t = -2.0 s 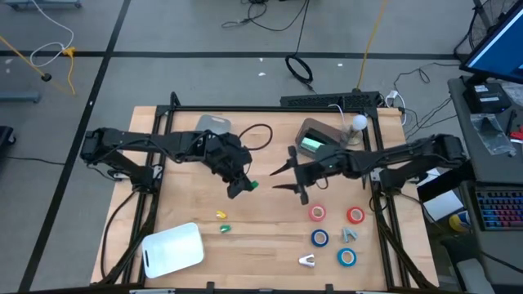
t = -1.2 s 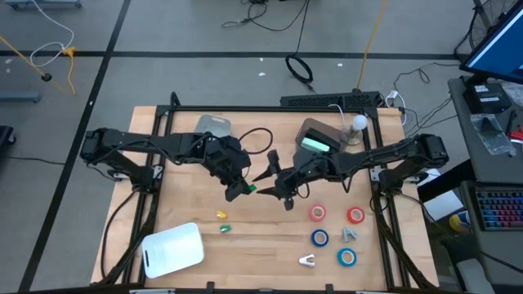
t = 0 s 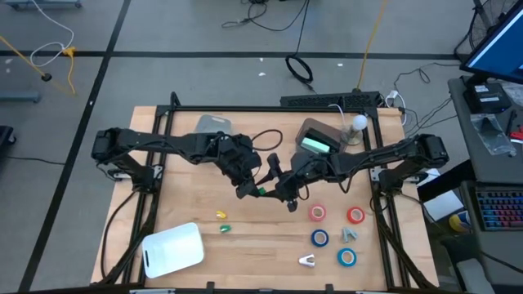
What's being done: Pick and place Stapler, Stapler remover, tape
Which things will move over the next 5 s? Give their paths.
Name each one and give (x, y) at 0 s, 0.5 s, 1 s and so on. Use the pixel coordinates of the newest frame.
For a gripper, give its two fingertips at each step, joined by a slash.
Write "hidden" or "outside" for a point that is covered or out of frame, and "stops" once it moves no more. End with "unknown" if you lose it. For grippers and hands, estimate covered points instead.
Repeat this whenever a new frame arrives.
green staple remover: (261, 192) (261, 193) (260, 193) (260, 193) (260, 193) (260, 193) (265, 186) (275, 167) hidden hidden hidden
robot's left gripper: (259, 194)/(260, 197) (259, 194)/(260, 197) (258, 196)/(259, 198) (258, 194)/(258, 197) (258, 191)/(259, 197) (254, 191)/(256, 199) (247, 189)/(249, 196) (244, 181)/(246, 190) (243, 178)/(246, 188) (244, 172)/(247, 183) (246, 172)/(249, 182)
robot's right gripper: (260, 194)/(256, 184) (260, 193)/(257, 185) (260, 195)/(257, 190) (259, 195)/(257, 190) (260, 195)/(258, 191) (260, 193)/(259, 189) (265, 187)/(264, 183) (282, 162)/(282, 158) (300, 137)/(301, 134) (312, 135)/(312, 132) (308, 136)/(308, 133)

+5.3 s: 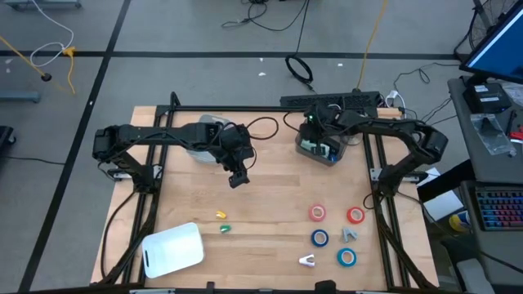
robot's left gripper: (246, 172)/(249, 182) (250, 171)/(253, 181) (257, 160)/(260, 171) (262, 148)/(267, 158) (262, 146)/(268, 157) (262, 146)/(268, 157) (263, 159)/(267, 171) (235, 175)/(238, 188) (226, 186)/(226, 200) (227, 206)/(226, 221) (222, 209)/(221, 223)
robot's right gripper: (306, 136)/(307, 133) (308, 134)/(309, 131) (307, 136)/(308, 133) (306, 136)/(307, 132) (306, 136)/(307, 132) (308, 135)/(309, 128) (308, 137)/(310, 132) (319, 148)/(320, 144) stops

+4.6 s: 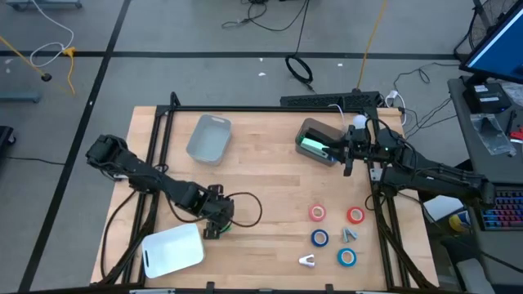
yellow staple remover: hidden hidden hidden hidden hidden (251, 197) (257, 195) (266, 192) (270, 190) stops
robot's left gripper: (225, 209)/(224, 223) (222, 211)/(221, 225) (220, 210)/(220, 223) (218, 213)/(218, 219) (218, 213)/(218, 218) (236, 205)/(236, 210) (265, 195)/(265, 198) (270, 192)/(271, 195) stops
robot's right gripper: (322, 148)/(323, 144) (322, 148)/(323, 144) (322, 148)/(323, 144) (322, 148)/(323, 144) (322, 148)/(323, 144) (317, 158)/(317, 153) (304, 179)/(303, 173) (286, 188)/(283, 179) (275, 198)/(270, 185) (273, 195)/(270, 185) (273, 193)/(270, 187)

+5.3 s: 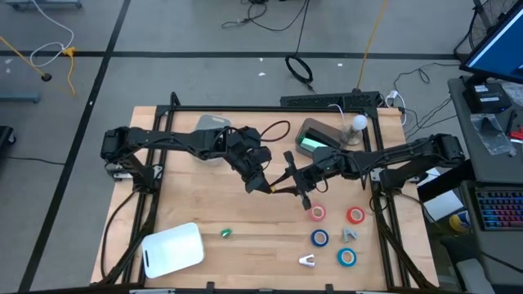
yellow staple remover: (271, 189) (271, 189) (271, 187) (278, 171) (298, 140) hidden hidden hidden hidden (305, 136) (305, 136)
robot's left gripper: (271, 189)/(272, 191) (271, 188)/(272, 191) (271, 183)/(272, 190) (259, 174)/(260, 181) (256, 172)/(258, 180) (257, 169)/(259, 179) (262, 164)/(264, 174) (265, 162)/(267, 172) (265, 163)/(267, 172) (250, 176)/(251, 187) (229, 203)/(230, 216)
robot's right gripper: (272, 192)/(270, 187) (272, 192)/(271, 187) (272, 190)/(271, 186) (277, 171)/(277, 167) (304, 139)/(305, 135) (311, 131)/(312, 127) (308, 133)/(309, 129) (307, 133)/(308, 129) (307, 133)/(309, 126) (308, 131)/(309, 126) (320, 142)/(321, 137)

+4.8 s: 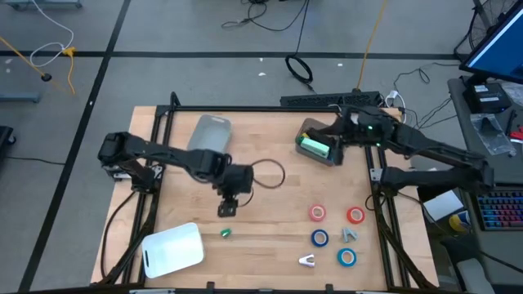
green staple remover: (226, 233) hidden hidden hidden hidden hidden hidden hidden (246, 220) (258, 209) (263, 201)
robot's left gripper: (238, 194)/(237, 206) (225, 216)/(228, 228) (224, 226)/(229, 238) (220, 231)/(226, 242) (221, 226)/(227, 237) (218, 227)/(223, 238) (218, 228)/(221, 236) (220, 230)/(222, 235) (243, 220)/(245, 224) (258, 207)/(259, 210) (261, 204)/(262, 206)
robot's right gripper: (315, 138)/(316, 133) (323, 143)/(324, 137) (323, 143)/(324, 137) (323, 143)/(324, 137) (323, 143)/(324, 137) (323, 143)/(324, 137) (323, 143)/(324, 137) (323, 143)/(324, 137) (322, 153)/(322, 147) (303, 182)/(300, 176) (283, 195)/(280, 189)

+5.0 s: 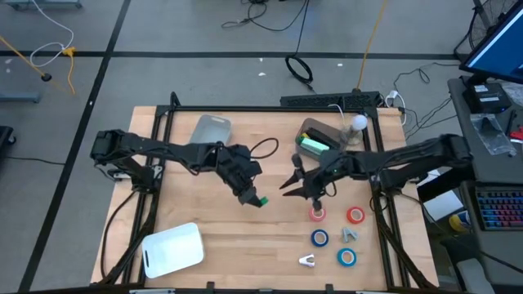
green staple remover: (263, 201) (265, 198) (266, 197) (266, 197) (266, 198) (266, 196) (271, 187) (284, 167) (297, 147) (304, 141) (305, 142)
robot's left gripper: (261, 204)/(262, 206) (263, 201)/(264, 203) (263, 201)/(265, 202) (263, 200)/(265, 202) (263, 200)/(265, 202) (263, 199)/(265, 201) (263, 196)/(265, 201) (252, 190)/(256, 196) (247, 185)/(251, 192) stops
robot's right gripper: (283, 195)/(280, 189) (273, 201)/(269, 191) (267, 202)/(263, 192) (267, 201)/(264, 194) (267, 199)/(265, 195) (266, 197)/(265, 193) (266, 194)/(265, 190) (268, 189)/(267, 185) (291, 155)/(291, 151) (325, 144)/(326, 140) (337, 153)/(337, 149)

